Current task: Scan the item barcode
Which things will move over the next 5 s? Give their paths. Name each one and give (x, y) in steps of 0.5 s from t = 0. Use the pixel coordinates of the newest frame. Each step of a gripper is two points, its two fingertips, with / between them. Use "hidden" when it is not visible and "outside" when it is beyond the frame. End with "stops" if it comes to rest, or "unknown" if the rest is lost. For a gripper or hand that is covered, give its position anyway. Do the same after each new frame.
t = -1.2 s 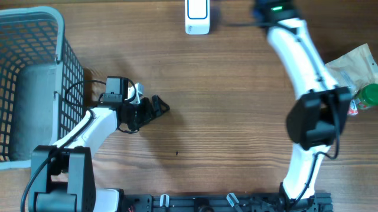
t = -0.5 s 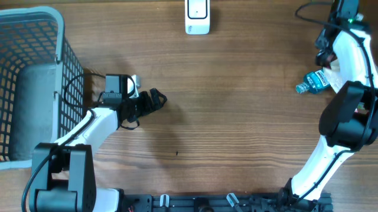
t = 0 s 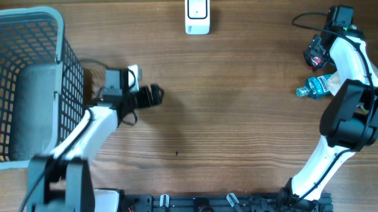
robot's left gripper: (138, 97)/(162, 93) outside outside/(57, 44) (8, 104)/(69, 99) (15, 163)/(82, 156) (1, 175)/(74, 163) outside/(66, 178) outside/(68, 176) outside/(68, 176) outside/(74, 168) (17, 163)/(84, 156)
robot's right gripper: (318, 51)/(345, 61) outside outside outside outside outside (343, 125)/outside (309, 106)/(343, 102) (292, 101)/(318, 107) (293, 103)/(314, 112) (293, 103)/(314, 112)

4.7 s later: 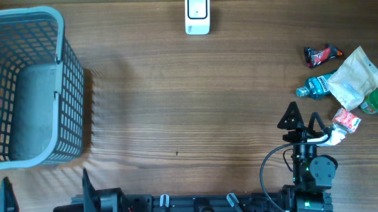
robot's left gripper: (6, 172)/(79, 163) (35, 153)/(91, 150) (74, 110)/(113, 110) (89, 108)/(123, 108) (93, 114)/(125, 111) stops
robot's right gripper: (293, 103)/(314, 112) (293, 103)/(314, 112) (293, 103)/(314, 113) (293, 103)/(314, 113) (293, 103)/(314, 113) (293, 103)/(314, 113) (293, 103)/(314, 113) (294, 103)/(315, 112) (281, 106)/(311, 109) stops

